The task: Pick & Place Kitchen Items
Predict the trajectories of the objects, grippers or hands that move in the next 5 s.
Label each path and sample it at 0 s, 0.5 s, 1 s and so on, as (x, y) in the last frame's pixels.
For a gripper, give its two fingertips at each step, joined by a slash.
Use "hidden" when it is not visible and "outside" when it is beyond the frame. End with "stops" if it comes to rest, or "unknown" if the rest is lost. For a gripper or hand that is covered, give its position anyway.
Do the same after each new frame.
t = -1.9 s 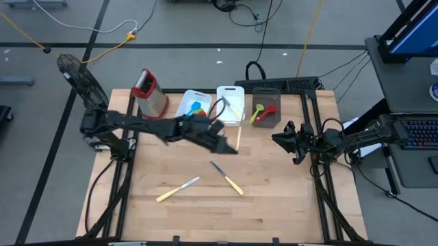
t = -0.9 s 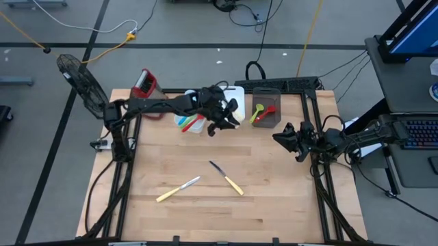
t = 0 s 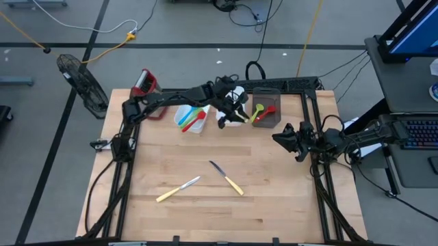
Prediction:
robot's left gripper: (247, 122)/(249, 120) (239, 116)/(241, 115) (235, 118)/(240, 112) (245, 117)/(251, 110) (212, 154)/(220, 155) (178, 158)/(185, 166) (168, 164)/(172, 174) (158, 179)/(161, 189) (160, 181)/(164, 190) (164, 184)/(168, 192) (163, 191)/(167, 200)

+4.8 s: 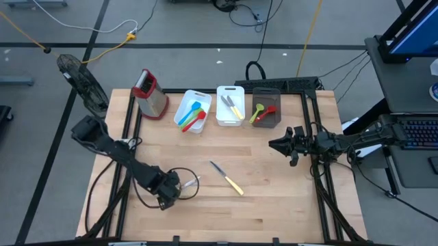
knife with cream handle: (178, 189) (178, 189) (178, 188) (178, 187) (182, 187) (211, 182) (222, 157) (222, 139) (237, 123) (235, 115) (234, 107)
robot's left gripper: (161, 187)/(164, 197) (163, 191)/(167, 200) (163, 192)/(165, 197) (164, 194)/(165, 195) (168, 195)/(168, 197) (201, 197)/(201, 198) (220, 174)/(221, 174) (225, 152)/(225, 152) (240, 137)/(241, 137) (247, 119)/(249, 118) (240, 116)/(241, 114)

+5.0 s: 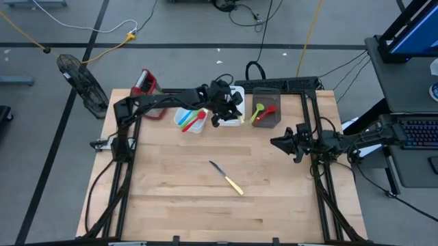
robot's left gripper: (240, 116)/(241, 114) (235, 112)/(236, 111) (234, 116)/(237, 113) (236, 113)/(242, 106) (246, 114)/(252, 108) (243, 141)/(250, 138) (242, 161)/(250, 160) (234, 181)/(242, 179) (232, 185)/(237, 179) (239, 196)/(247, 190) (237, 196)/(245, 190)

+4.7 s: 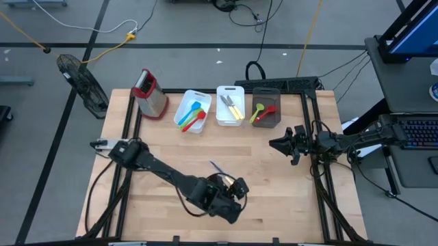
robot's left gripper: (235, 198)/(244, 192) (234, 191)/(242, 184) (230, 188)/(238, 181) (235, 191)/(242, 183) (239, 203)/(243, 199) (242, 201)/(243, 200) (239, 205)/(247, 198) (230, 196)/(239, 189) (224, 194)/(233, 188) (219, 187)/(228, 181) (228, 187)/(229, 186)

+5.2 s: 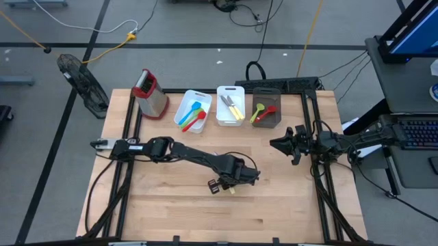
knife with cream handle: (224, 174) (224, 169) (234, 160) (237, 119) (228, 104) (228, 106) stops
robot's left gripper: (228, 186)/(230, 186) (228, 182)/(230, 181) (240, 178)/(242, 177) (247, 127)/(249, 126) (233, 113)/(235, 113) (232, 115)/(233, 114) (234, 112)/(236, 111) (232, 111)/(237, 107) (237, 107)/(244, 103) (232, 120)/(239, 124) (220, 124)/(226, 132)
robot's right gripper: (270, 144)/(269, 142) (270, 144)/(269, 142) (270, 144)/(269, 142) (270, 143)/(269, 142) (273, 129)/(273, 128) (273, 129)/(273, 128) (273, 129)/(273, 128) (273, 129)/(273, 128) (273, 129)/(273, 128) (271, 133)/(271, 132) (270, 136)/(270, 135)

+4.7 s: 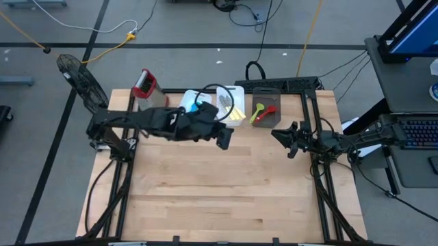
robot's left gripper: (227, 124)/(234, 128) (208, 125)/(214, 133) (184, 142)/(186, 150) (172, 144)/(171, 153) (176, 141)/(175, 148) (172, 133)/(172, 141) stops
robot's right gripper: (271, 133)/(271, 132) (270, 136)/(270, 135) (270, 136)/(271, 134) (275, 134)/(275, 133) (278, 137)/(278, 135) stops

